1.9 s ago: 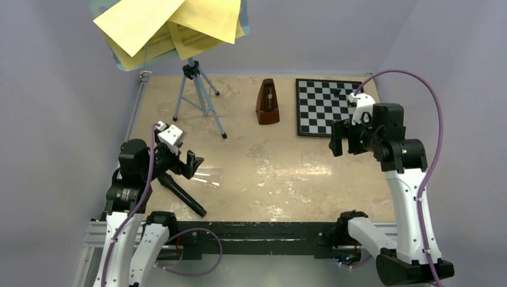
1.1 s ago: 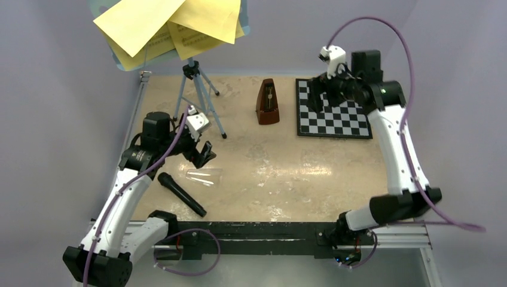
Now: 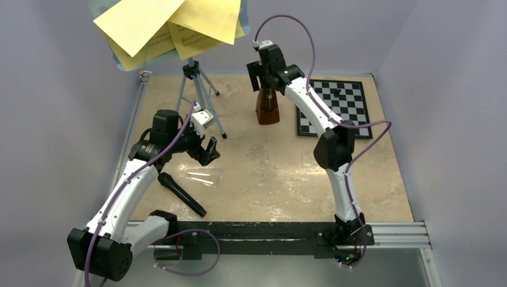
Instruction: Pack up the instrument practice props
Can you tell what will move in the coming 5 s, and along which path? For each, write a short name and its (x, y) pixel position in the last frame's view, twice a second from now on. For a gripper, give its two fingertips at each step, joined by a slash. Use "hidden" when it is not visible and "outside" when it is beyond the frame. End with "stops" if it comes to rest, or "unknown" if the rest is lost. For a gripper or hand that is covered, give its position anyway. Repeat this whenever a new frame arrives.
brown wooden metronome: (268, 102) (268, 102) (266, 111) (263, 132) (260, 144) (257, 148) (256, 147) (254, 149) stops
robot's left gripper: (205, 138)/(220, 154) (204, 139)/(219, 154) (204, 139)/(218, 155) (202, 145)/(214, 164) (198, 164)/(205, 185) (197, 163)/(205, 185) (192, 159)/(201, 181) (190, 158)/(200, 181) (198, 158)/(210, 181) (222, 144)/(232, 164) (232, 136)/(237, 156)
robot's right gripper: (257, 84)/(276, 78) (262, 90)/(276, 86) (263, 93)/(275, 89) (260, 118)/(268, 109) (255, 137)/(257, 125) (253, 140)/(257, 129) (252, 133)/(261, 125) (250, 138)/(260, 131) (246, 151)/(262, 134) (286, 132)/(299, 113) (284, 153)/(286, 131)

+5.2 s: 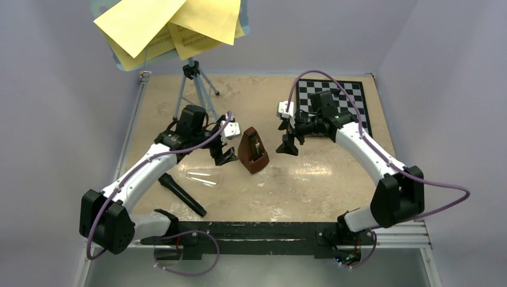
robot's left gripper: (234, 137)/(238, 158) (237, 135)/(242, 152) (240, 139)/(243, 154) (243, 137)/(246, 151) (245, 136)/(247, 150) (245, 137)/(247, 150) (245, 137)/(247, 150) (244, 137)/(247, 151) (245, 137)/(248, 150) (245, 137)/(248, 150) (224, 128)/(230, 150)
robot's right gripper: (277, 151)/(279, 130) (268, 152)/(268, 130) (264, 154)/(263, 134) (258, 152)/(259, 134) (257, 151)/(258, 137) (257, 148)/(258, 137) (255, 148)/(257, 137) (256, 146)/(258, 137) (256, 145)/(258, 137) (255, 149)/(258, 136) (266, 140)/(272, 120)

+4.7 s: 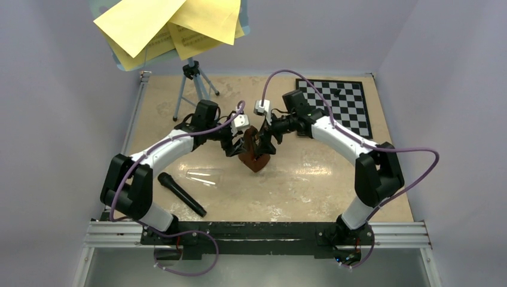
clear plastic metronome cover: (204, 177) (204, 177) (204, 177) (204, 177) (204, 177) (208, 174) (221, 184) (237, 191) (239, 188) stops
robot's left gripper: (242, 133)/(247, 151) (208, 135)/(210, 158) (200, 155)/(198, 174) (197, 165)/(192, 182) (195, 171)/(192, 182) (193, 165)/(192, 176) (210, 178)/(208, 189) (224, 187)/(224, 197) (217, 168)/(221, 192) (174, 174)/(189, 199) (138, 172)/(165, 188)
robot's right gripper: (256, 152)/(259, 133) (276, 137)/(283, 117) (280, 144)/(288, 124) (281, 145)/(290, 126) (280, 145)/(289, 126) (281, 145)/(289, 123) (284, 162)/(286, 136) (312, 189)/(312, 162) (306, 182)/(305, 155) (259, 184)/(247, 160) (232, 193)/(223, 176)

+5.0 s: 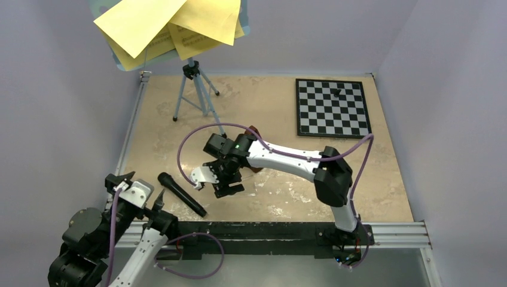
clear plastic metronome cover: (239, 188) (239, 188) (236, 192) (234, 192) (233, 193) (233, 193) (233, 193) (233, 193) (237, 185) (263, 169) (285, 133)
robot's left gripper: (136, 172)/(164, 188) (133, 174)/(163, 187) (132, 175)/(162, 186) (133, 176)/(163, 186) (132, 176)/(163, 186) (132, 176)/(163, 186) (133, 177)/(164, 186) (134, 177)/(164, 186) (135, 177)/(166, 187) (164, 170)/(185, 192) (209, 139)/(213, 164)
robot's right gripper: (232, 193)/(223, 176) (235, 194)/(228, 177) (231, 201)/(224, 183) (227, 201)/(222, 185) (226, 204)/(220, 186) (225, 203)/(220, 186) (225, 203)/(220, 185) (225, 201)/(222, 189) (224, 193)/(221, 182) (248, 170)/(249, 156) (279, 130)/(287, 119)

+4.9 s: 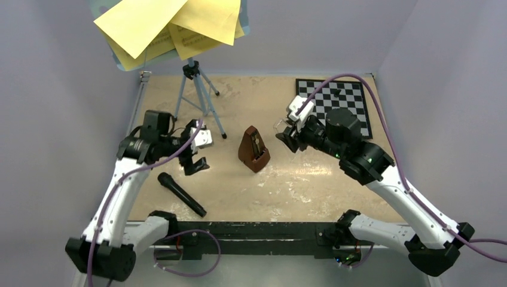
clear plastic metronome cover: (285, 134) (282, 128) (270, 132) (268, 133) (270, 134) (269, 136) (265, 137) (260, 144) stops
robot's left gripper: (205, 142)/(210, 166) (229, 134)/(230, 154) (236, 137)/(236, 157) (241, 148)/(238, 167) (242, 156)/(240, 174) (228, 152)/(229, 171) (224, 147)/(227, 166) stops
robot's right gripper: (278, 133)/(286, 121) (275, 122)/(284, 112) (263, 126)/(271, 117) (259, 129)/(266, 120) (265, 130)/(271, 120) (265, 131)/(267, 121) (260, 134)/(261, 122) (256, 141)/(256, 129) stops

